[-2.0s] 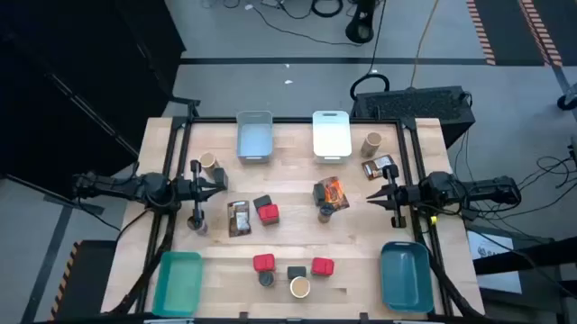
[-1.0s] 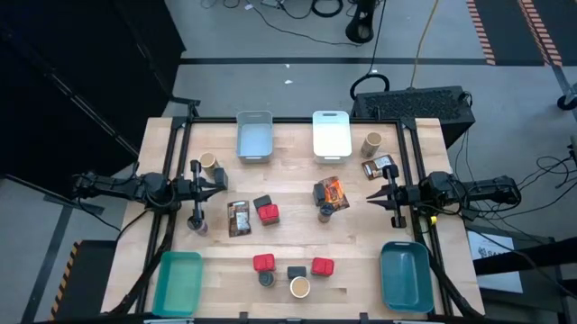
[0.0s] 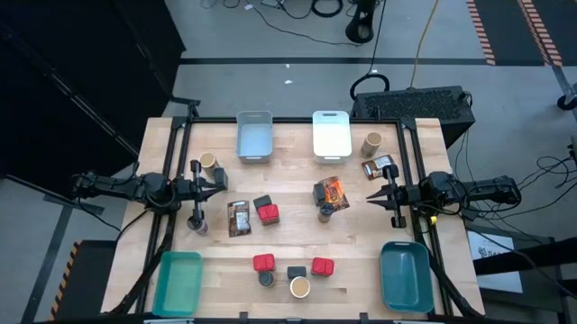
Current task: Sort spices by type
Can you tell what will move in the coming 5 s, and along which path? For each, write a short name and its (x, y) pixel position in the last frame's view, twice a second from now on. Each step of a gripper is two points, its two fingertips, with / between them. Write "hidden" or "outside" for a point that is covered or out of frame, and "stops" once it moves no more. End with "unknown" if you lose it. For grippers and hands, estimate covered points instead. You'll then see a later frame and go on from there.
robot's left gripper: (225, 188)/(225, 189) (225, 188)/(225, 189) (225, 188)/(225, 189) (223, 186)/(223, 187) (209, 173)/(209, 174) (210, 163)/(210, 163) (218, 164)/(218, 164) (237, 163)/(237, 164) (246, 174)/(246, 174) (256, 186)/(256, 187) (258, 196)/(258, 196)
robot's right gripper: (367, 201)/(367, 200) (367, 201)/(367, 200) (367, 201)/(367, 200) (367, 201)/(367, 200) (371, 177)/(371, 176) (373, 159)/(373, 158) (365, 152)/(365, 151) (359, 146)/(359, 145) (356, 144)/(356, 143) (355, 154)/(355, 153) (354, 157)/(354, 156)

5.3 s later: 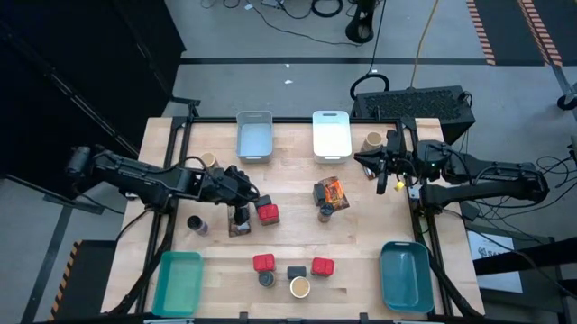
robot's left gripper: (260, 196)/(260, 196) (264, 196)/(264, 196) (264, 193)/(265, 198) (263, 194)/(264, 202) (253, 188)/(257, 200) (255, 188)/(258, 199) (257, 189)/(260, 201) (255, 184)/(259, 195) (256, 186)/(260, 197) (263, 188)/(266, 200) (262, 187)/(265, 202)

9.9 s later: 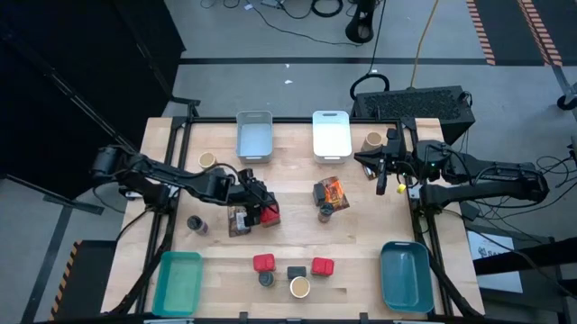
black-lidded spice container: (267, 201) (267, 201) (268, 194) (268, 187) (260, 144) (254, 133) stops
robot's left gripper: (264, 190)/(266, 206) (265, 192)/(266, 204) (264, 193)/(265, 201) (263, 182)/(264, 190) (248, 131)/(255, 137) (244, 128)/(251, 132) (250, 127)/(257, 130) (243, 123)/(251, 126) (247, 122)/(254, 125) stops

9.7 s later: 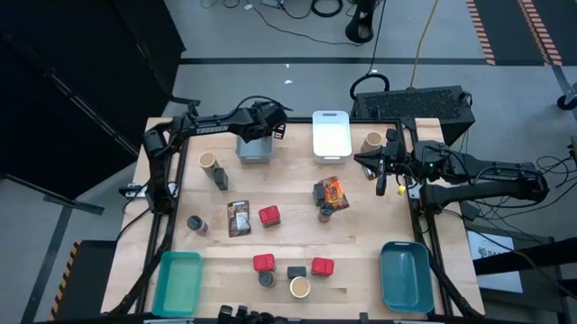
robot's left gripper: (258, 122)/(265, 124) (258, 121)/(265, 123) (258, 122)/(266, 124) (258, 121)/(267, 125) (256, 126)/(257, 127) (255, 135)/(255, 135) (258, 135)/(258, 135) (259, 133)/(259, 133) (257, 133)/(257, 133) (257, 130)/(257, 130) (247, 132)/(247, 133)

